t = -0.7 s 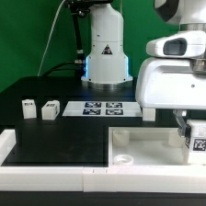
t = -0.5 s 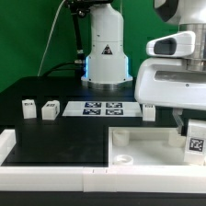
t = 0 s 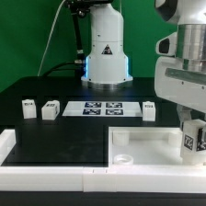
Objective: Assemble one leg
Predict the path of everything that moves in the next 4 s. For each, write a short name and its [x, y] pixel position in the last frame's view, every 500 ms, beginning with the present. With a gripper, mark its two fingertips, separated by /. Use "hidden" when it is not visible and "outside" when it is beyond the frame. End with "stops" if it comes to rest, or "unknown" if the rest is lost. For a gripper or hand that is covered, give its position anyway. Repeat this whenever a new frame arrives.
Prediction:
white table leg with tags: [195, 144] [195, 144] [195, 144] [195, 144] [195, 144] [193, 144] [184, 143] [174, 142] [174, 142]
white square tabletop: [156, 151] [156, 151] [156, 151] [156, 151] [156, 151] [154, 150] [148, 148] [141, 146] [141, 148]
gripper: [190, 134]/[203, 139] [190, 133]/[201, 140] [182, 133]/outside [178, 135]/outside [174, 136]/outside [184, 137]/[202, 138] [180, 136]/[199, 140] [164, 133]/[179, 139] [156, 129]/[189, 143]

